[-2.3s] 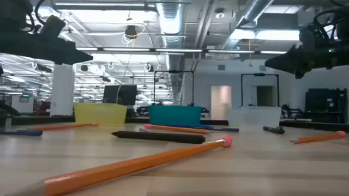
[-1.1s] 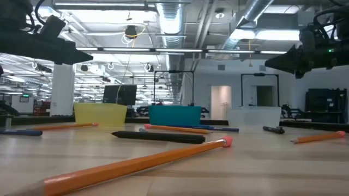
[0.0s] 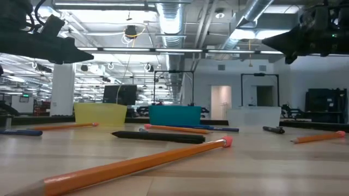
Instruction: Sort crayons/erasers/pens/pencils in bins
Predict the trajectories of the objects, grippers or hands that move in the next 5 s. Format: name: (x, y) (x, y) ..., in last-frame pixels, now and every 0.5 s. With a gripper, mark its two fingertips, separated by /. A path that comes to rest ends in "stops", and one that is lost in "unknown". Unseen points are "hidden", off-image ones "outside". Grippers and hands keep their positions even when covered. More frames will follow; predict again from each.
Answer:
robot's right gripper: (263, 40)/(263, 40) (258, 50)/(258, 50) (255, 62)/(255, 62) (246, 61)/(246, 61) (235, 68)/(235, 68) (229, 81)/(229, 82) (224, 102)/(226, 104) (222, 106)/(224, 109) (222, 117)/(225, 119) (215, 126)/(220, 126) (220, 131)/(224, 130)

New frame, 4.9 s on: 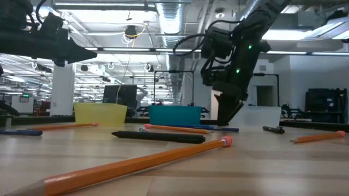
dark blue pen: (223, 130) (223, 129) (225, 129) (225, 129) (225, 129) (225, 129) (226, 129) (228, 123) (238, 98) (250, 100) hidden
robot's right gripper: (219, 128)/(223, 127) (222, 132)/(224, 131) (228, 131)/(229, 130) (228, 112)/(229, 113) (227, 124)/(229, 123) (226, 134)/(227, 133) (227, 134)/(228, 134) (227, 124)/(228, 124) (235, 97)/(235, 98) (246, 102)/(247, 102) (248, 120)/(249, 120)

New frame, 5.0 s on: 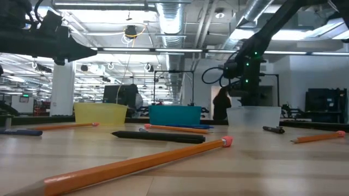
robot's left gripper: (96, 55)/(96, 55) (96, 57)/(96, 57) (96, 57)/(96, 57) (96, 57)/(96, 57) (96, 57)/(96, 57) (104, 58)/(104, 58) (104, 73)/(104, 73) (88, 95)/(89, 95) (72, 111)/(77, 111) (74, 120)/(79, 121) (73, 124)/(78, 125)
robot's right gripper: (248, 120)/(249, 120) (247, 110)/(249, 110) (244, 109)/(246, 109) (241, 97)/(241, 97) (220, 78)/(220, 78) (211, 65)/(211, 65) (213, 58)/(213, 58) (215, 66)/(215, 66) stops

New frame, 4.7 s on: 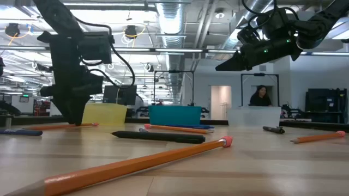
orange pencil with pink eraser: (60, 127) (60, 127) (59, 125) (98, 90) (109, 79) (102, 94) (105, 93) hidden hidden hidden hidden
robot's left gripper: (73, 124)/(78, 125) (73, 126)/(76, 126) (73, 126)/(73, 126) (110, 89)/(110, 89) (114, 78)/(114, 78) (106, 93)/(107, 93) (110, 90)/(110, 90) (110, 103)/(110, 104) (107, 104)/(108, 104) (106, 104)/(110, 105) (116, 84)/(117, 84)

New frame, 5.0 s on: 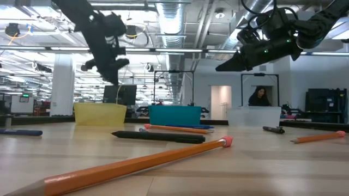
black pen: (274, 130) (274, 130) (274, 130) (274, 130) (274, 130) (273, 129) (272, 129) (272, 128) (275, 129) (233, 97) (203, 80)
robot's left gripper: (116, 84)/(117, 84) (128, 80)/(128, 80) (142, 58)/(142, 58) (132, 60)/(132, 60) (132, 60)/(132, 60) (131, 61)/(131, 61) stops
robot's right gripper: (216, 69)/(216, 69) (215, 69)/(215, 69) (238, 85)/(238, 85) (275, 97)/(269, 98) (293, 118)/(272, 116) (295, 126)/(275, 124) (289, 129)/(276, 127) (286, 134)/(274, 133) (279, 133)/(274, 132) (236, 102)/(233, 101) (178, 53)/(178, 52)

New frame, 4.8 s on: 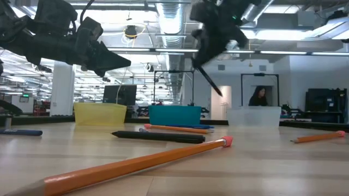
black pen: (207, 77) (196, 85) (185, 93) (176, 100) hidden hidden hidden hidden hidden hidden hidden
robot's left gripper: (131, 64)/(131, 64) (131, 63)/(131, 63) (131, 64)/(131, 64) (131, 64)/(131, 64) (131, 65)/(131, 65) (129, 71)/(129, 71) (129, 72)/(129, 72) (126, 77)/(126, 77) (75, 80)/(72, 78) (42, 107)/(27, 106) (25, 130)/(5, 132)
robot's right gripper: (195, 66)/(194, 66) (169, 62)/(170, 62) (167, 86)/(168, 85) (168, 96)/(169, 96) (165, 94)/(166, 93) (175, 85)/(175, 84) (189, 62)/(189, 62) (203, 52)/(203, 52) stops

